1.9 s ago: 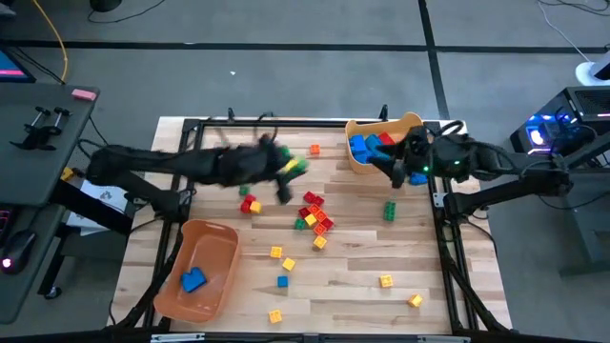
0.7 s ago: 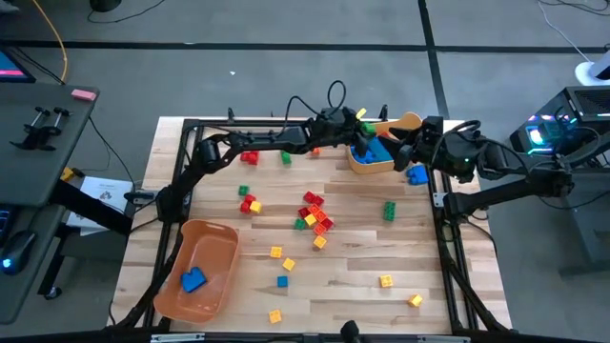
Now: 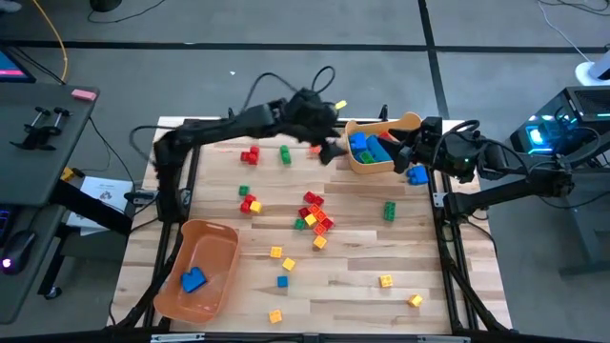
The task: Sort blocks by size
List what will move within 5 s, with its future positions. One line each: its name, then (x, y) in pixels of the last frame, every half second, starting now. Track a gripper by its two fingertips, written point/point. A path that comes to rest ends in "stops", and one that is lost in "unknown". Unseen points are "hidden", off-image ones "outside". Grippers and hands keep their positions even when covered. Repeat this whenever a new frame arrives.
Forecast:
large blue block: (193, 279) (193, 279) (193, 279) (191, 280) (196, 284) (212, 293) (225, 301) hidden hidden hidden hidden
orange plastic bin: (199, 271) (199, 271) (199, 271) (196, 275) (198, 279) (205, 285) (211, 289) (206, 288) (204, 288) (207, 287) (209, 286)
robot's left gripper: (340, 138)/(347, 154) (277, 179)/(285, 192) (239, 219)/(246, 237) (234, 247)/(236, 268) (226, 254)/(223, 277) (220, 254)/(221, 276) (225, 297)/(232, 317) (219, 282)/(231, 298) (204, 270)/(217, 284) (202, 267)/(215, 280) (216, 262)/(227, 277)
robot's right gripper: (378, 138)/(388, 131) (377, 141)/(387, 133) (377, 142)/(386, 134) (376, 146)/(385, 138) (370, 155)/(380, 146) (365, 162)/(375, 153) (365, 165)/(375, 154) (365, 166)/(374, 154) (365, 166)/(374, 154) (365, 162)/(375, 151) (365, 160)/(375, 149)

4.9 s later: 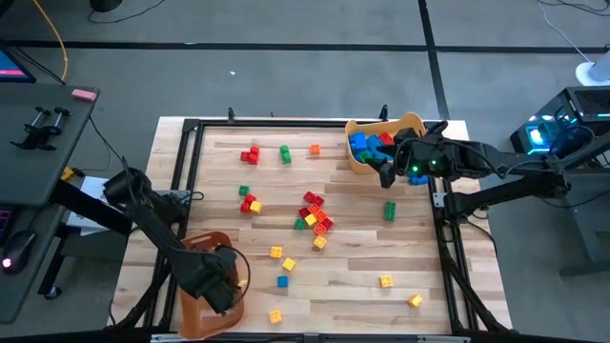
large blue block: hidden hidden (220, 271) hidden hidden hidden (351, 131) (355, 141) (360, 153) stops
robot's left gripper: (211, 264)/(222, 279) (217, 264)/(228, 279) (210, 263)/(222, 277) (209, 262)/(219, 273) (207, 263)/(207, 264) (245, 185)/(245, 185) (339, 135)/(339, 135) (364, 126)/(367, 130) (355, 112)/(362, 122) (318, 174)/(322, 184) (262, 246)/(262, 246)
robot's right gripper: (366, 159)/(376, 149) (365, 160)/(375, 150) (365, 160)/(375, 150) (365, 160)/(375, 150) (365, 160)/(375, 150) (364, 153)/(370, 142) (374, 131)/(381, 120) (374, 130)/(381, 120) (374, 131)/(381, 119) (372, 138)/(380, 126) (366, 141)/(375, 129)

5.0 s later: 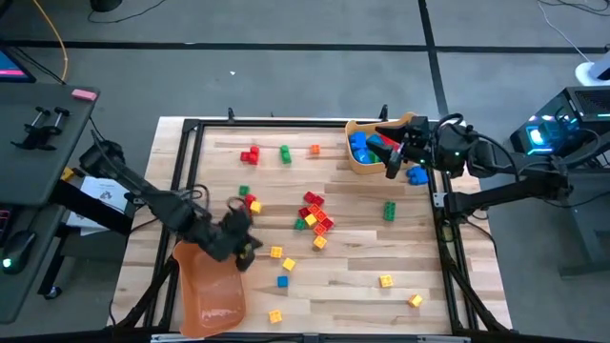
orange plastic bin: (210, 284) (210, 284) (213, 277) (217, 270) (219, 265) stops
small green brick: (390, 207) (390, 207) (390, 207) (390, 207) (390, 207) (390, 207) (390, 207) (390, 207) hidden hidden (288, 190)
robot's left gripper: (262, 246)/(262, 246) (220, 251)/(220, 251) (223, 232)/(223, 232) (239, 223)/(239, 223) (244, 188)/(244, 188) (242, 170)/(242, 170) stops
robot's right gripper: (366, 141)/(375, 129) (363, 141)/(372, 129) (362, 142)/(372, 129) (362, 142)/(372, 130) (341, 187)/(347, 175) (382, 210)/(395, 200) (387, 203)/(402, 204) (384, 204)/(400, 206) (386, 205)/(399, 206) (373, 197)/(380, 196) (298, 182)/(302, 178)

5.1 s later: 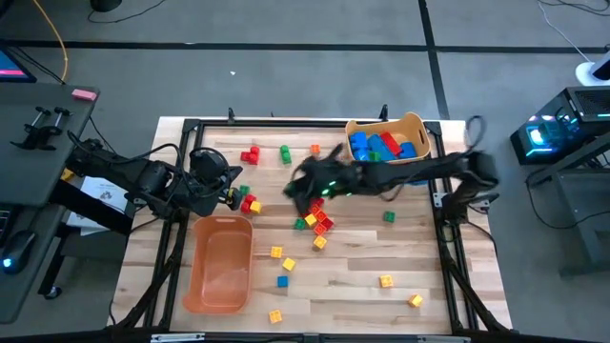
small green brick: (288, 190) (239, 230) (244, 257) stops
robot's left gripper: (242, 167)/(242, 167) (242, 167)/(242, 167) (240, 164)/(240, 164) (235, 148)/(236, 148) (256, 129)/(268, 135) (251, 146)/(267, 149) (251, 147)/(267, 148) (246, 141)/(262, 141) (246, 145)/(262, 143) (248, 152)/(264, 151) (259, 152)/(264, 152)
robot's right gripper: (284, 193)/(289, 187) (236, 236)/(237, 228) (241, 250)/(242, 234) (302, 206)/(304, 191) (341, 196)/(349, 187) (347, 201)/(355, 194) (346, 201)/(355, 194) (346, 201)/(355, 194) (347, 203)/(355, 195) (347, 210)/(355, 201) (347, 209)/(355, 201)

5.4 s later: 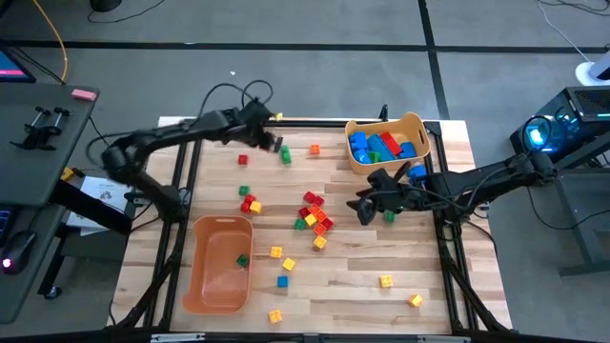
robot's left gripper: (266, 140)/(271, 142) (245, 230)/(247, 235) (222, 241)/(230, 253) (250, 188)/(261, 198) (251, 187)/(264, 197) (242, 192)/(254, 203) (246, 191)/(258, 201) (244, 191)/(254, 200) stops

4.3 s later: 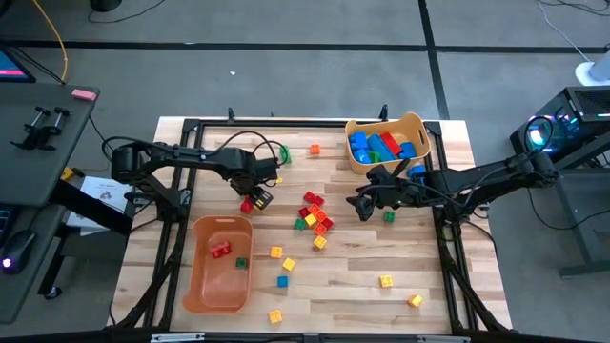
long red brick: (248, 204) (248, 204) (248, 204) (247, 204) (247, 205) (250, 204) (254, 201) (254, 217) (234, 261) (226, 285) (227, 289)
small yellow brick: (258, 202) hidden hidden hidden (268, 211) (276, 217) stops
robot's left gripper: (247, 192)/(254, 197) (244, 192)/(251, 198) (245, 194)/(252, 200) (247, 194)/(254, 199) (244, 198)/(251, 203) (250, 197)/(256, 201) (260, 187)/(263, 190) (255, 209)/(256, 212) (216, 243)/(224, 247) (235, 168)/(248, 170) (281, 151)/(295, 152)
robot's right gripper: (347, 199)/(356, 191) (347, 199)/(356, 191) (347, 199)/(356, 191) (347, 199)/(356, 191) (347, 199)/(356, 191) (347, 199)/(356, 191) (347, 199)/(356, 190) (348, 188)/(358, 178) (349, 180)/(359, 171) (345, 178)/(355, 170) (342, 174)/(352, 169)

